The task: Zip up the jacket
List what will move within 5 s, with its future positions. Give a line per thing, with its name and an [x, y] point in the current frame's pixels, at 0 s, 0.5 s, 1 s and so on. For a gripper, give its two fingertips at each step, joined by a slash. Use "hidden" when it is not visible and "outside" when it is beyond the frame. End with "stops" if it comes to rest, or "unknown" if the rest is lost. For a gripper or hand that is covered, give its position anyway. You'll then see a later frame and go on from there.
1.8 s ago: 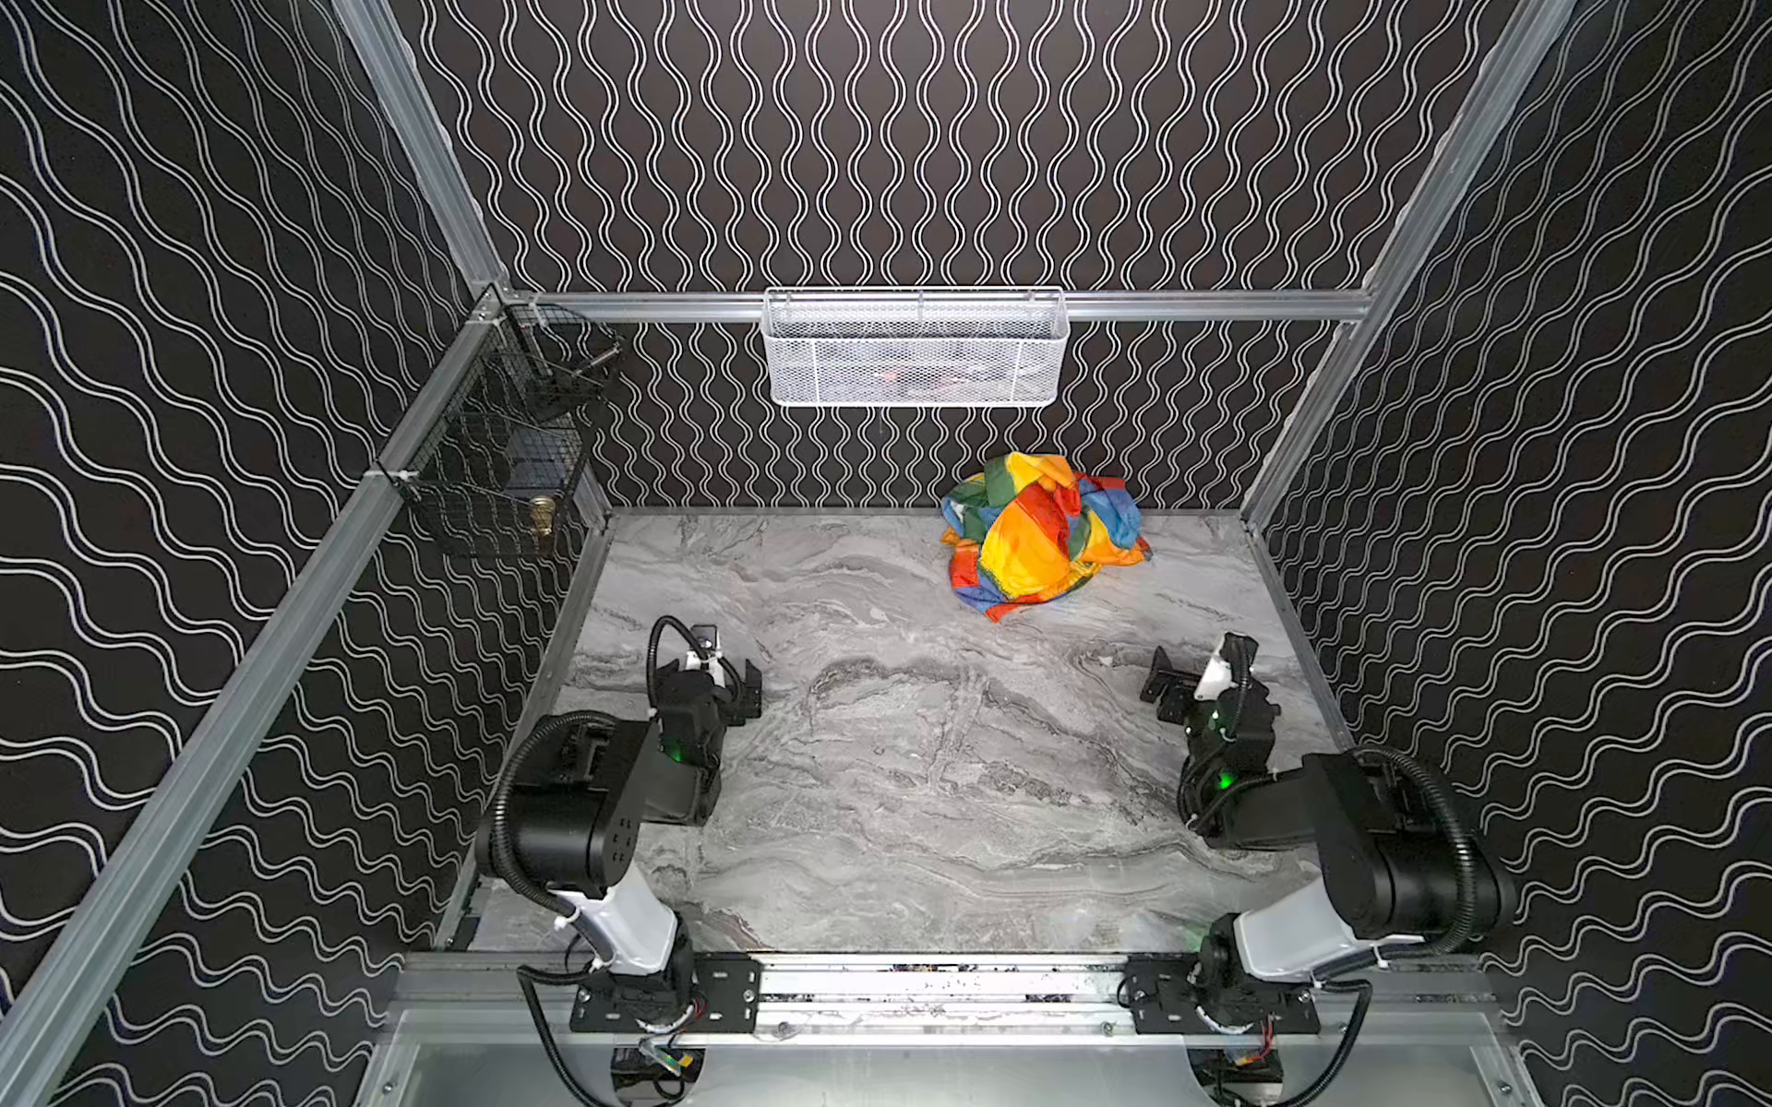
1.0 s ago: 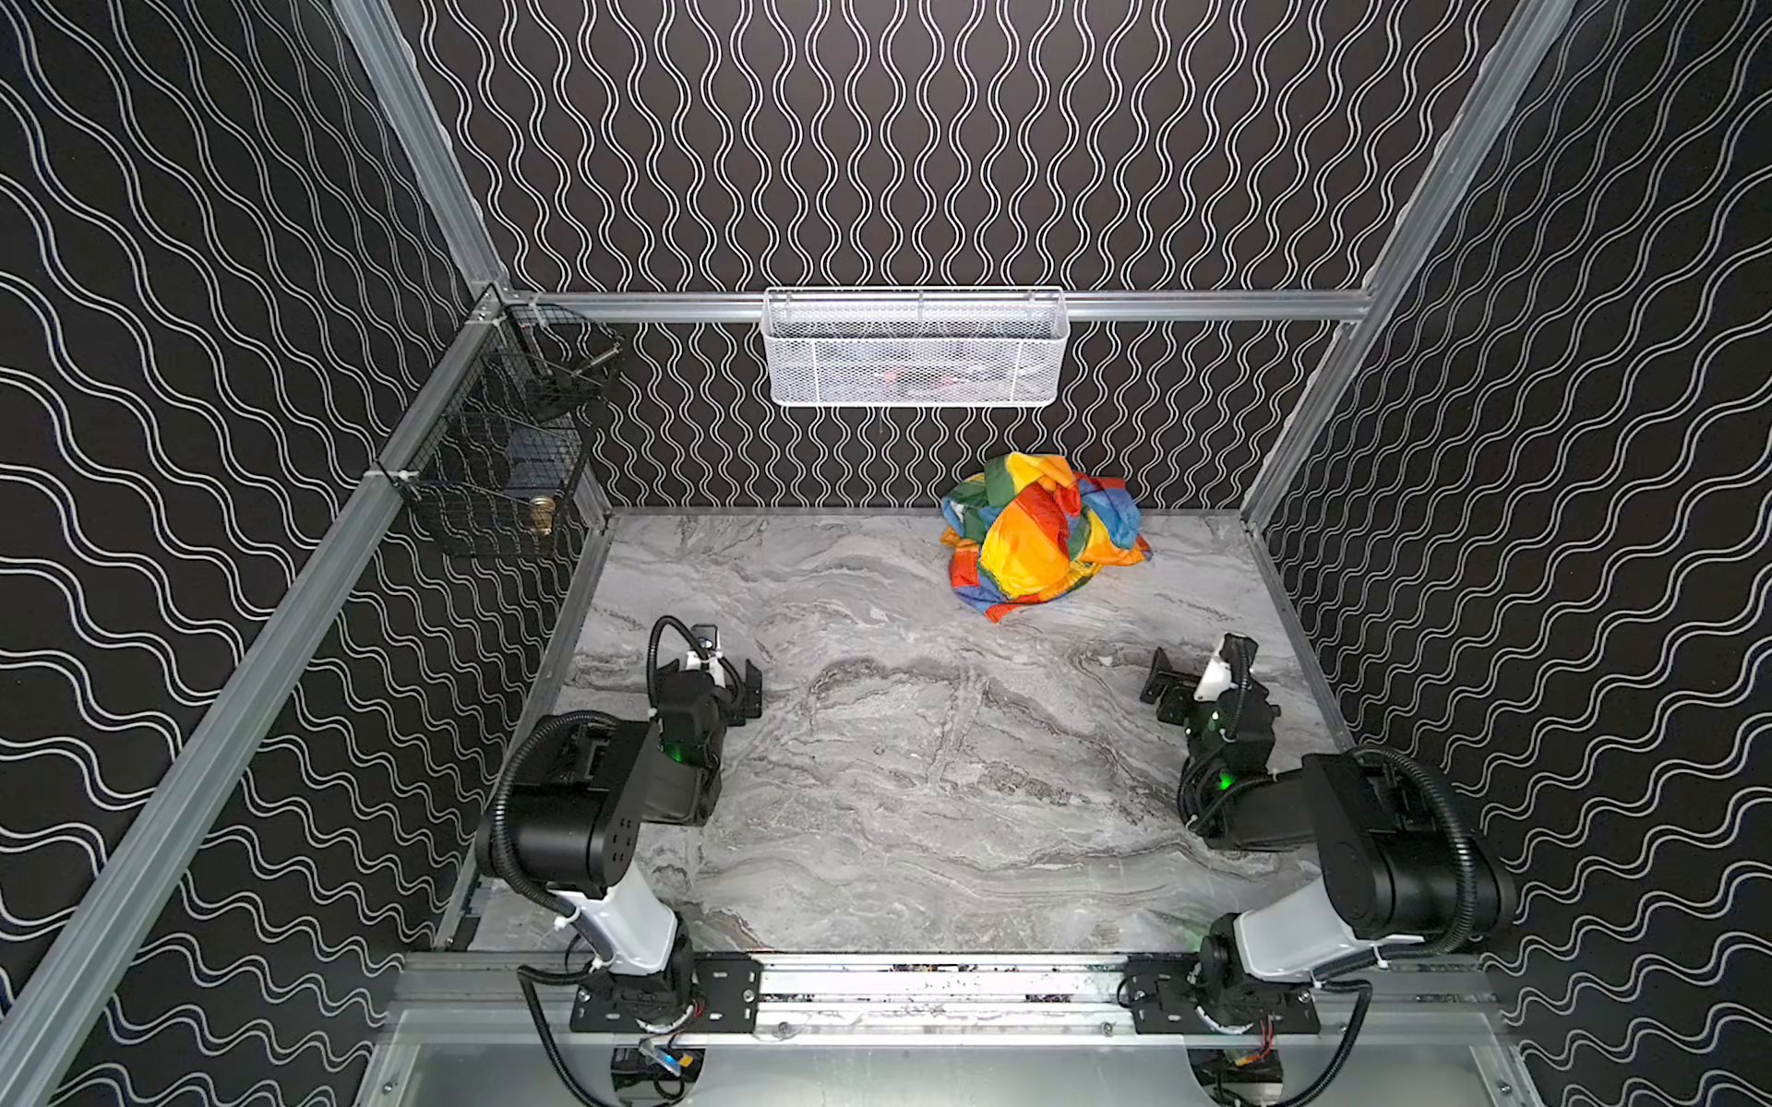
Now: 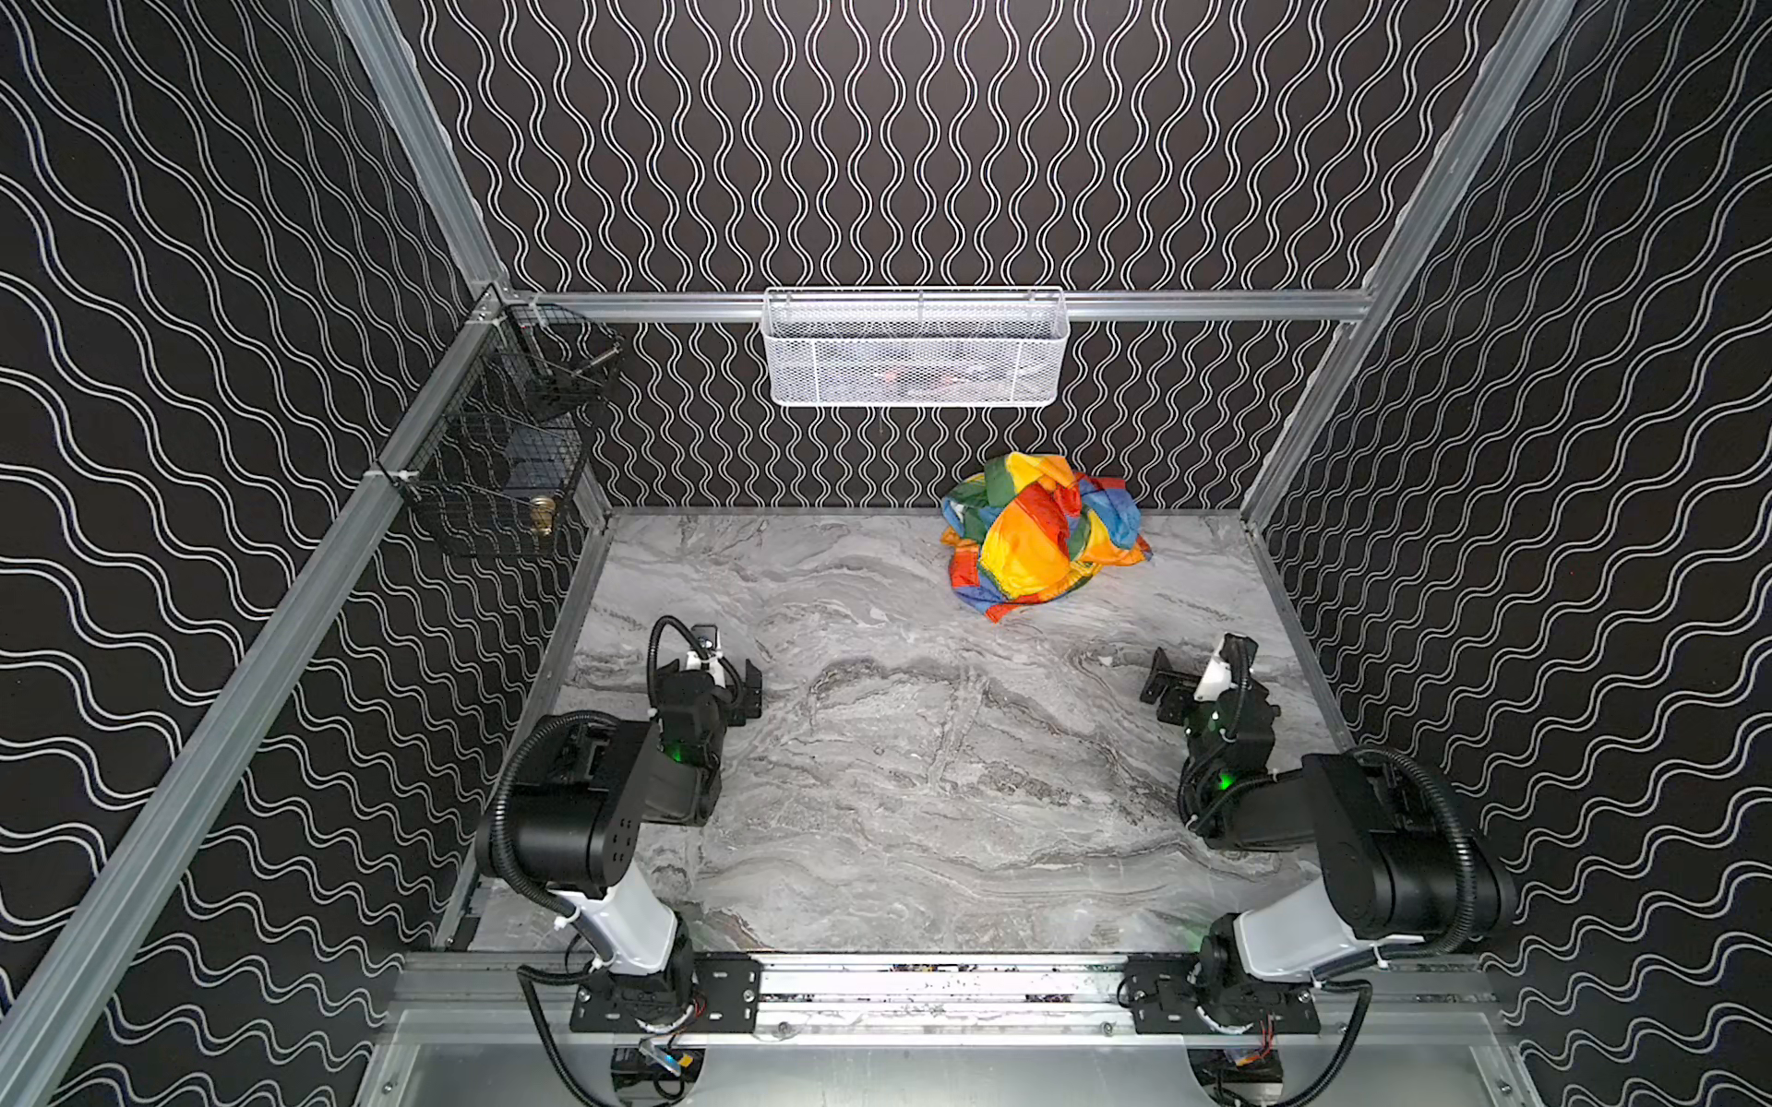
rainbow striped jacket: [1038, 531] [1038, 531] [1038, 531] [1038, 531] [1038, 531] [1038, 531] [1035, 531] [1031, 534] [1030, 549] [986, 615] [941, 668]
left gripper: [720, 659]/[753, 661] [720, 659]/[753, 661] [716, 637]/[747, 640] [688, 591]/[723, 589] [719, 576]/[753, 573] [780, 627]/[816, 629] [803, 695]/[838, 701] [799, 716]/[834, 724] [793, 716]/[827, 731] [766, 725]/[796, 744] [734, 742]/[764, 766]
right gripper: [1155, 650]/[1185, 667] [1155, 650]/[1185, 667] [1176, 631]/[1206, 651] [1187, 569]/[1215, 584] [1153, 542]/[1183, 538] [1088, 534]/[1116, 519] [1051, 544]/[1065, 532] [1032, 565]/[1038, 557] [992, 591]/[997, 582] [893, 635]/[896, 626] [804, 661]/[807, 653]

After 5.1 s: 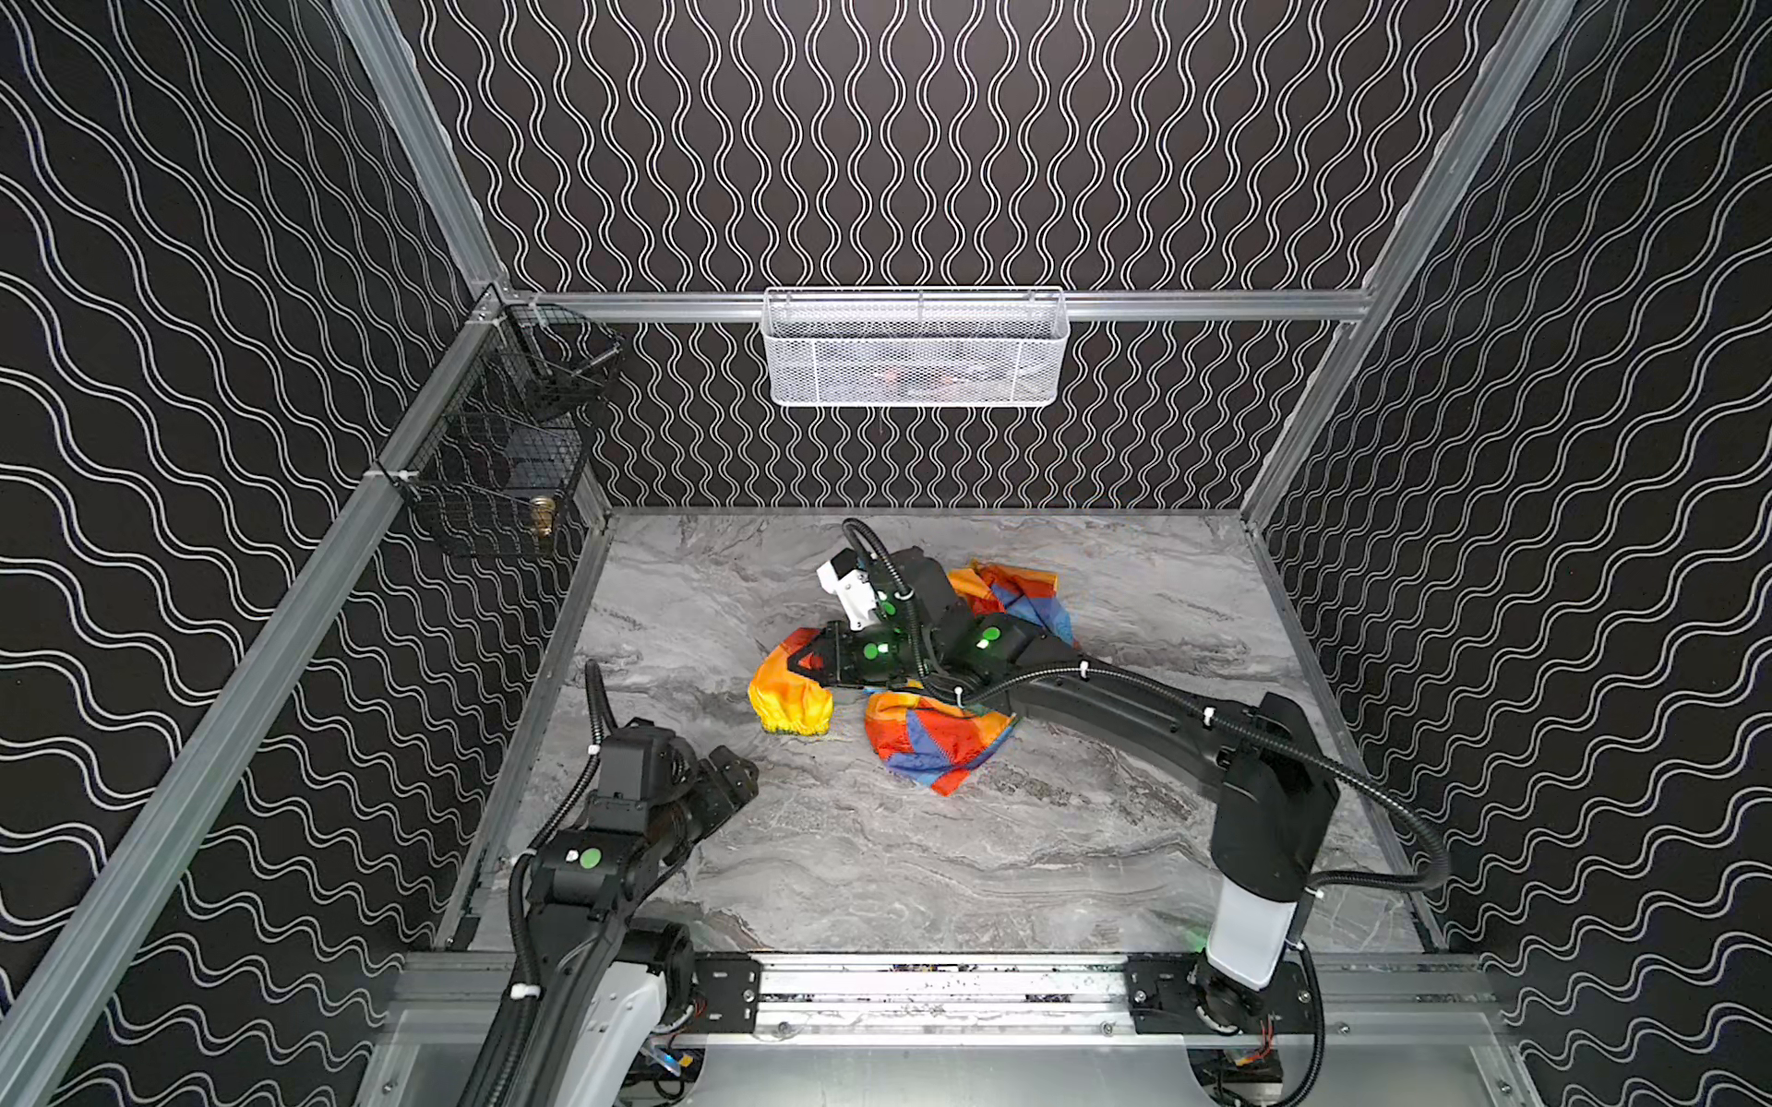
rainbow striped jacket: [933, 675] [933, 673] [947, 675] [944, 675] [915, 696] [901, 708] [907, 703] [923, 677] [954, 624] [990, 575] [990, 523]
left gripper: [728, 747]/[759, 772] [709, 750]/[742, 772] [728, 717]/[764, 739] [742, 708]/[778, 733] [751, 703]/[785, 728] [777, 696]/[806, 717] [830, 716]/[849, 734] [841, 694]/[851, 708] [796, 594]/[799, 605] [782, 521]/[785, 532] [748, 456]/[753, 467]
right gripper: [789, 664]/[792, 656] [772, 645]/[808, 612] [939, 603]/[969, 578] [856, 708]/[861, 697] [894, 679]/[910, 656] [967, 639]/[988, 602] [972, 612]/[983, 580] [1007, 556]/[1011, 534] [1077, 480]/[1080, 470] [1115, 435]/[1117, 427] [1148, 373]/[1151, 365]

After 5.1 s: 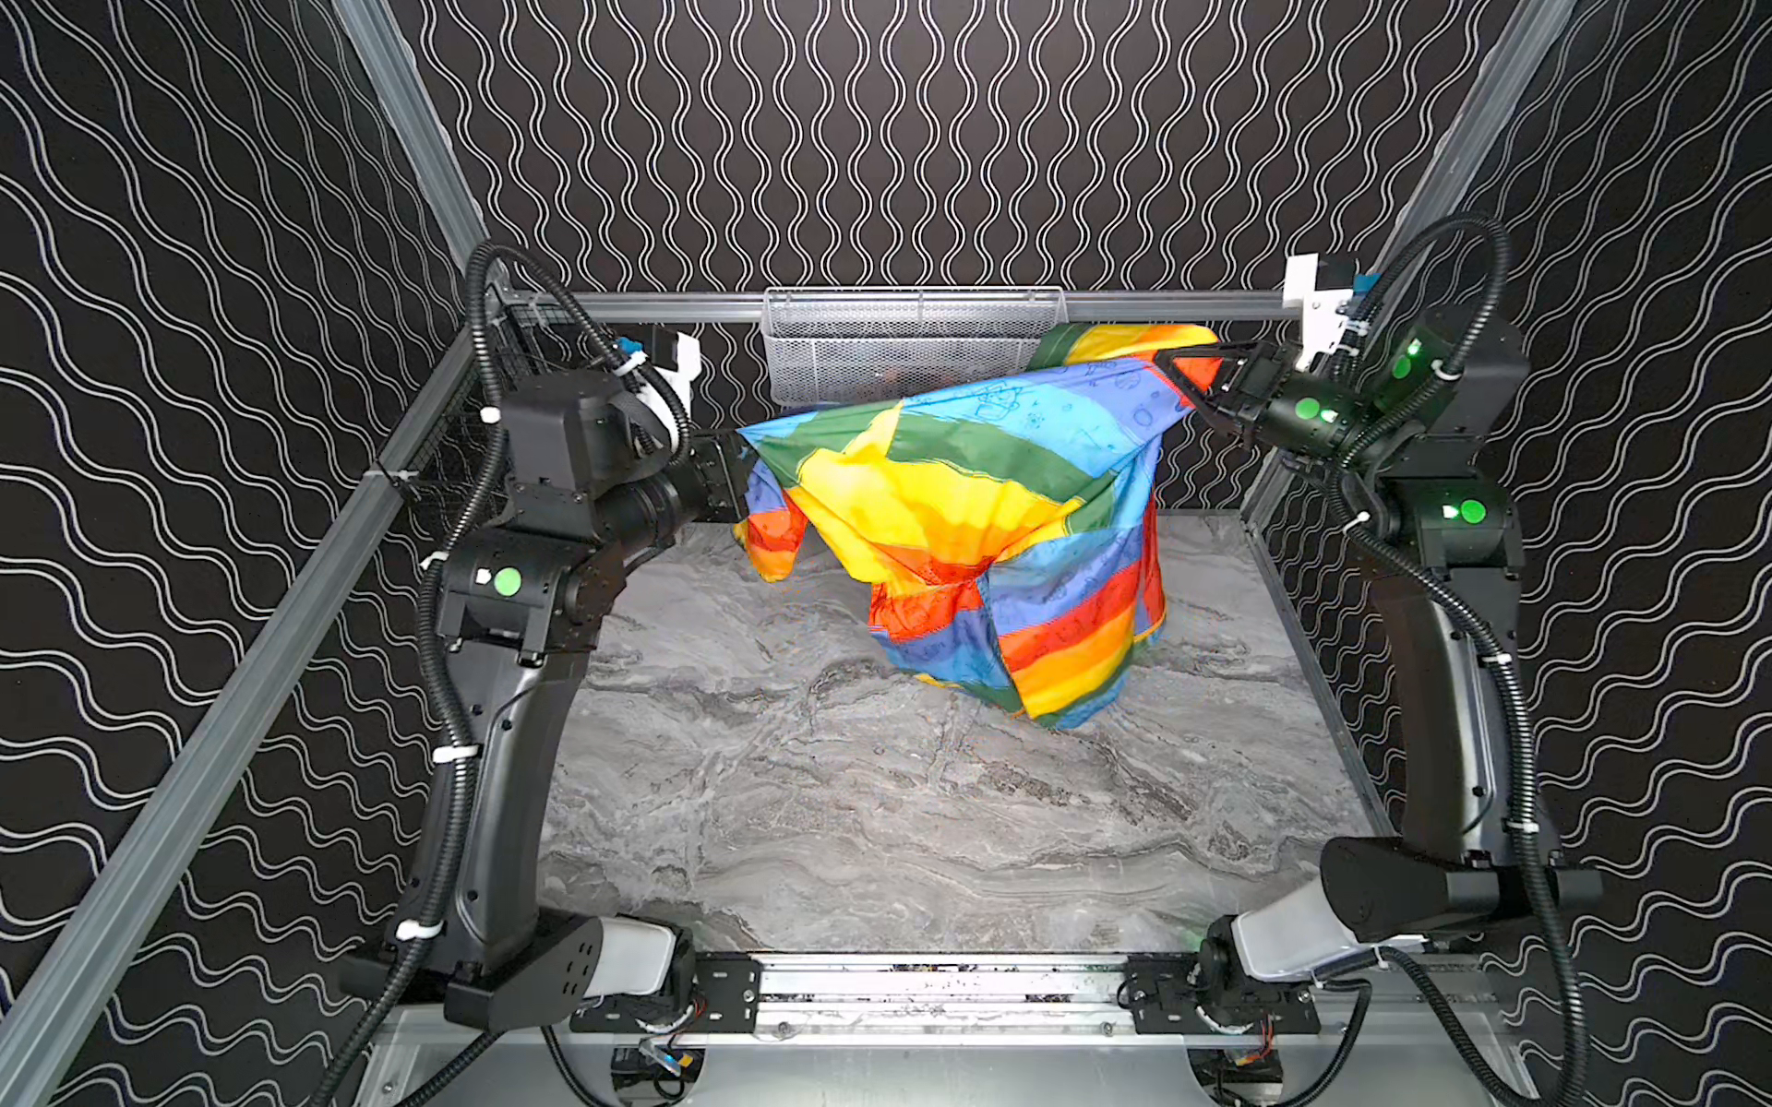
rainbow striped jacket: [988, 512] [977, 586] [980, 677] [979, 713] [975, 708] [975, 708] [975, 708] [952, 704] [929, 699] [886, 700] [889, 700]
left gripper: [739, 443]/[745, 454] [749, 501]/[752, 512] [769, 587]/[772, 598] [777, 611]/[780, 622] [748, 562]/[767, 592] [795, 659]/[814, 695] [916, 825]/[922, 863] [884, 777]/[890, 805] [852, 730]/[857, 746] [808, 670]/[814, 681] [778, 695]/[795, 720]
right gripper: [1155, 360]/[1157, 351] [1126, 439]/[1129, 431] [1086, 550]/[1089, 542] [1056, 588]/[1059, 580] [1069, 545]/[1102, 518] [1116, 612]/[1152, 584] [1116, 684]/[1138, 648] [1066, 715]/[1080, 686] [1017, 746]/[1023, 724] [927, 772]/[930, 758] [936, 753]/[955, 717]

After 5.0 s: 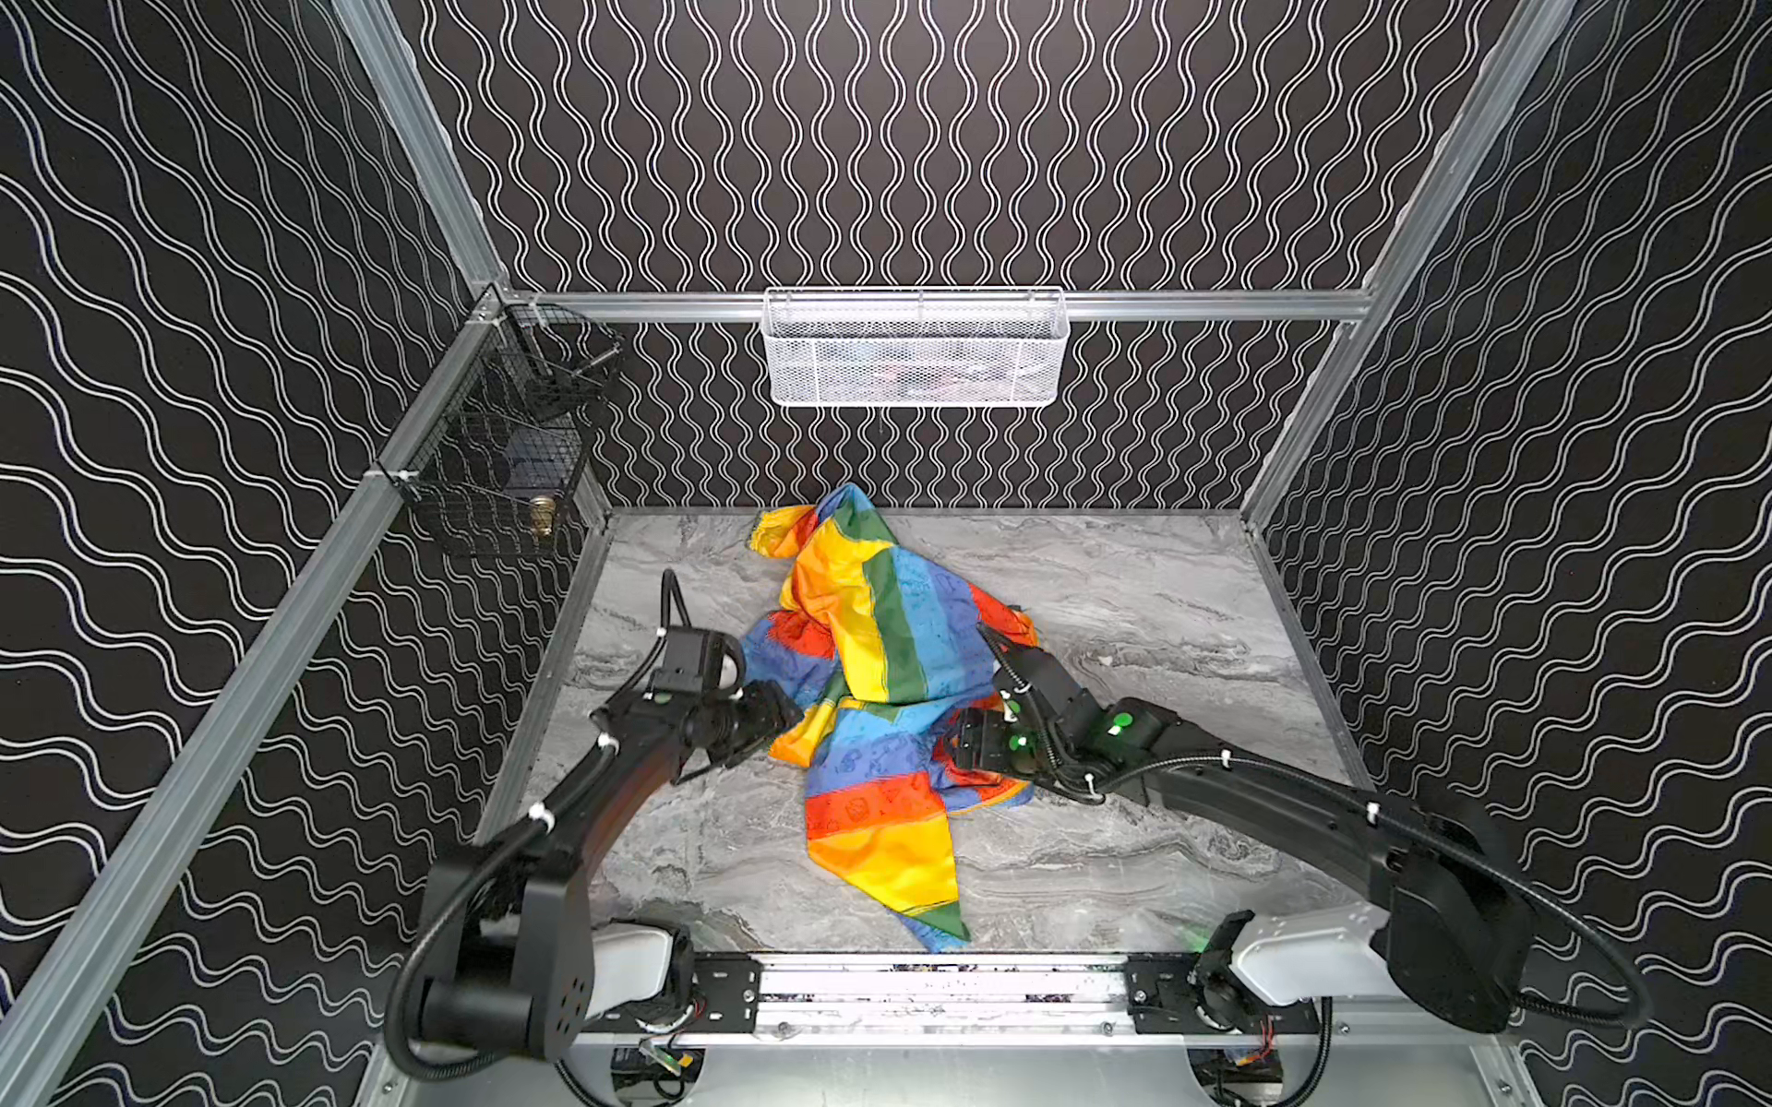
rainbow striped jacket: [889, 700] [889, 700] [867, 689] [845, 678] [882, 685] [919, 692] [947, 695] stops
left gripper: [778, 695]/[795, 720] [789, 742]/[778, 778] [756, 656]/[752, 678] [723, 570]/[725, 578] [793, 536]/[796, 544] [864, 501]/[867, 509] [922, 531]/[925, 540] [905, 518]/[927, 537] [828, 573]/[847, 601] [822, 703]/[839, 731] [858, 708]/[864, 717]
right gripper: [936, 753]/[955, 717] [911, 803]/[914, 772] [887, 758]/[890, 738] [864, 714]/[867, 703] [962, 700]/[965, 689] [1060, 686]/[1063, 675] [1102, 717]/[1110, 700] [1088, 684]/[1121, 653] [997, 778]/[1008, 739] [961, 822]/[966, 783] [961, 811]/[961, 794]

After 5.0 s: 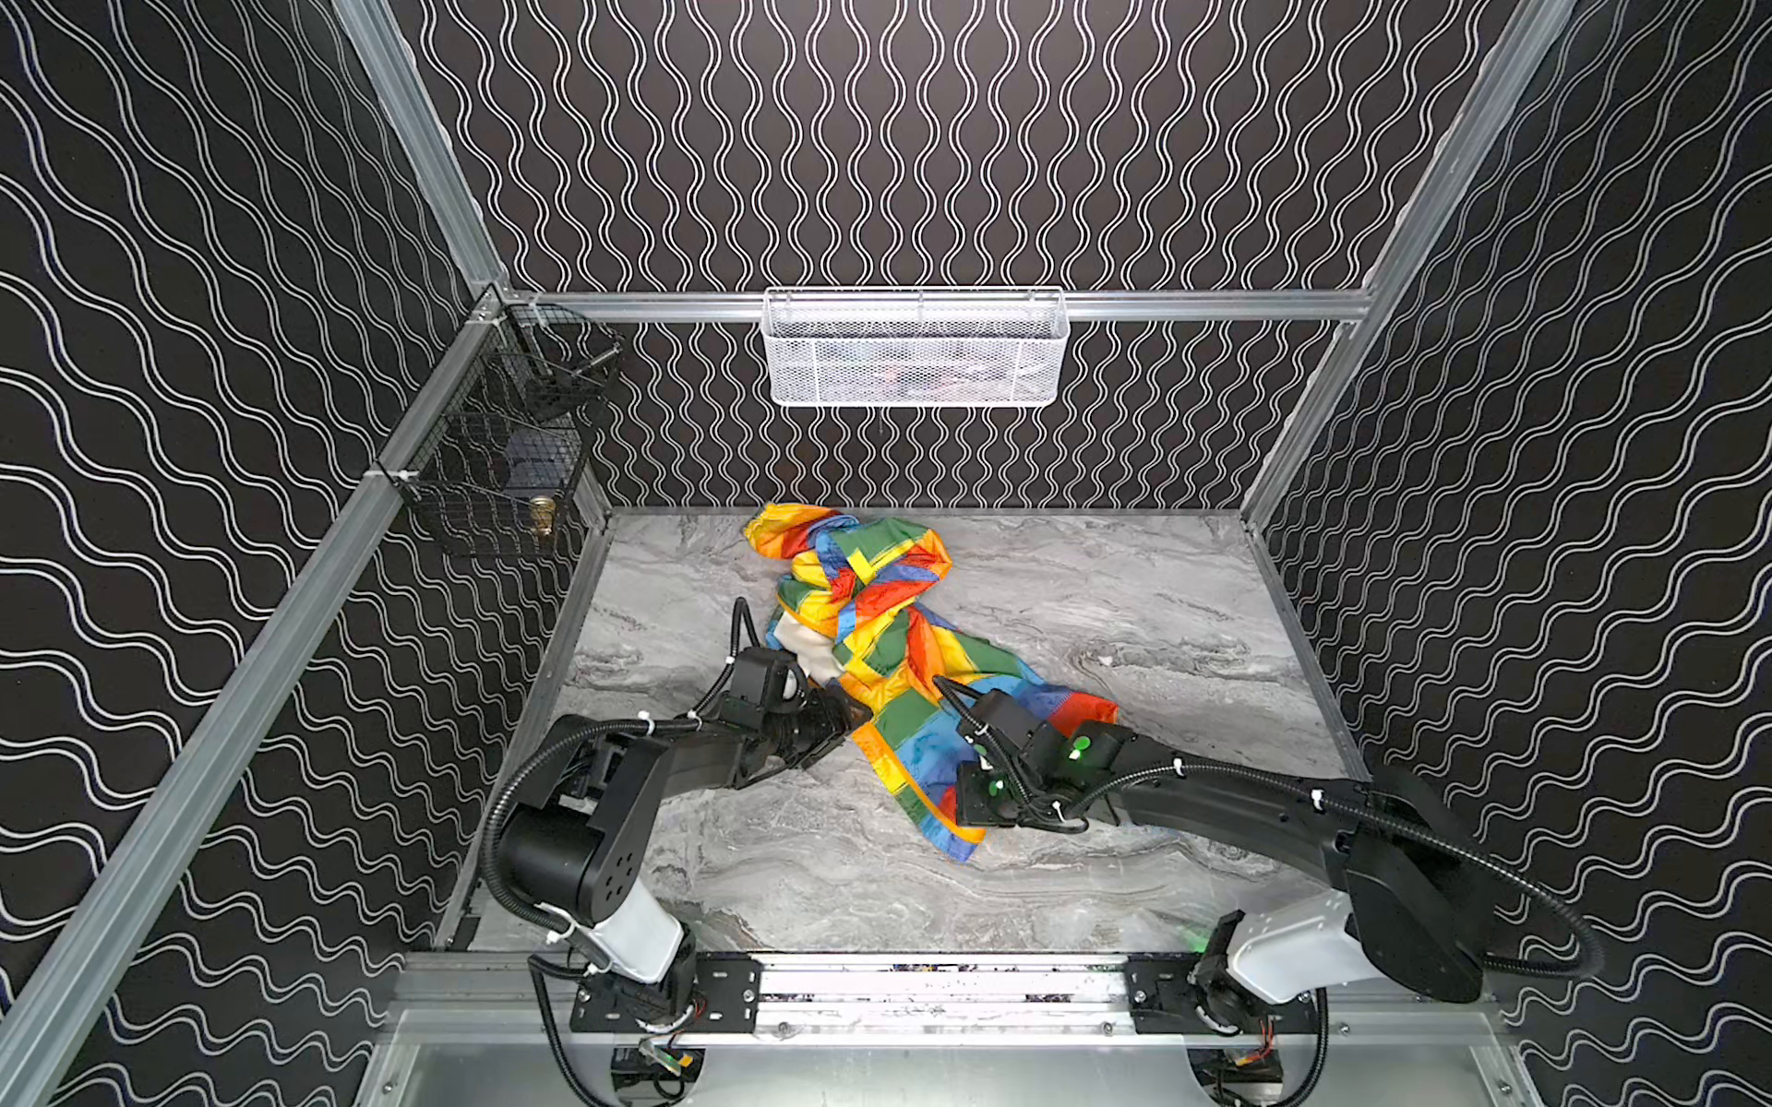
left gripper: [858, 708]/[864, 717] [856, 683]/[861, 691] [864, 599]/[870, 608] [875, 577]/[881, 586] [852, 556]/[863, 571] [817, 556]/[833, 581] [845, 736]/[856, 767] [925, 783]/[930, 819] [928, 800]/[931, 811] [924, 792]/[927, 802] [950, 805]/[952, 814]
right gripper: [961, 811]/[961, 794] [937, 767]/[940, 755] [941, 733]/[944, 725] [913, 743]/[921, 728] [889, 726]/[910, 690] [958, 673]/[977, 637] [958, 697]/[972, 661] [963, 706]/[975, 673] [977, 704]/[980, 691] [1023, 679]/[1026, 668] [1099, 645]/[1102, 634]

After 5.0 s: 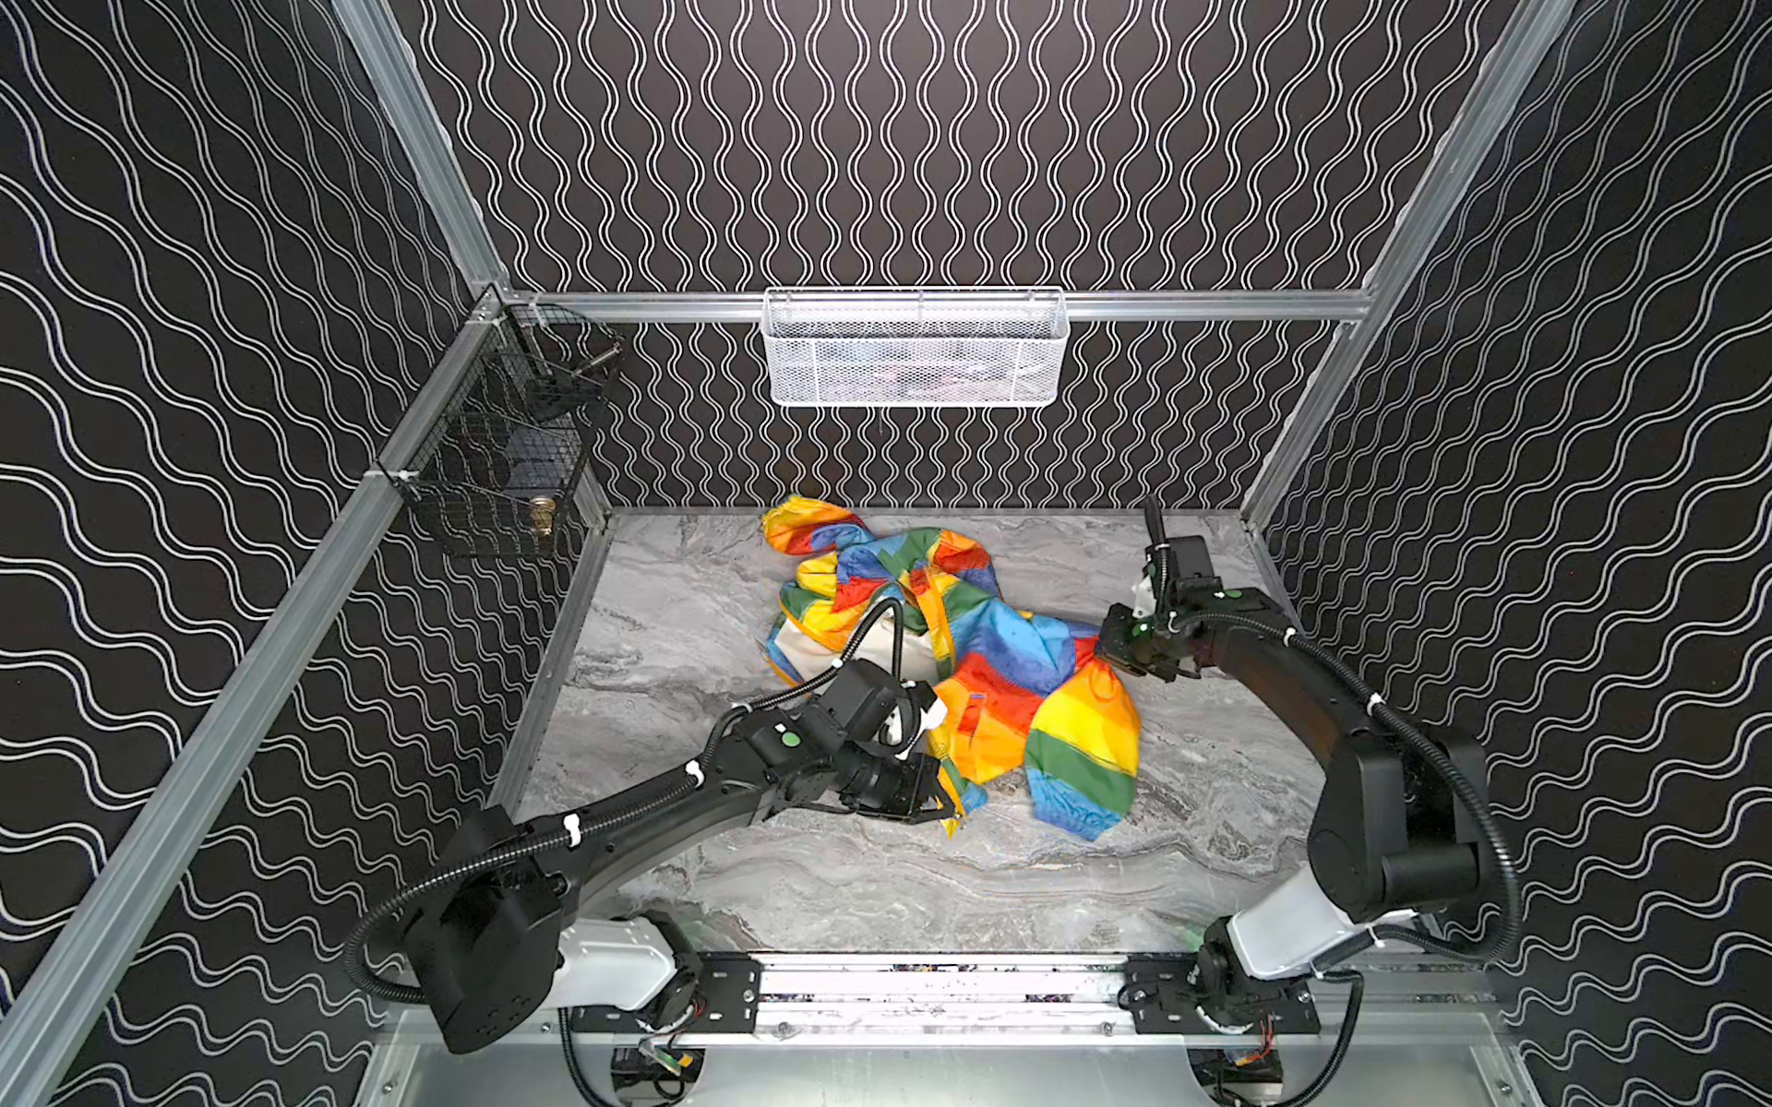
left gripper: [950, 805]/[952, 814] [944, 852]/[947, 861] [941, 866]/[944, 875] [936, 875]/[939, 883] [936, 875]/[939, 883] [941, 866]/[944, 875] [961, 844]/[963, 852] [945, 829]/[939, 861] [919, 794]/[910, 833] [877, 760]/[874, 798] [849, 737]/[853, 771]
right gripper: [1099, 645]/[1102, 634] [1132, 637]/[1152, 601] [1022, 581]/[1044, 548] [952, 590]/[957, 560] [950, 595]/[952, 578] [1008, 565]/[1011, 553] [1019, 551]/[1022, 540] [1017, 549]/[1041, 519] [1045, 587]/[1065, 553] [1066, 641]/[1082, 606] [1074, 660]/[1089, 627]

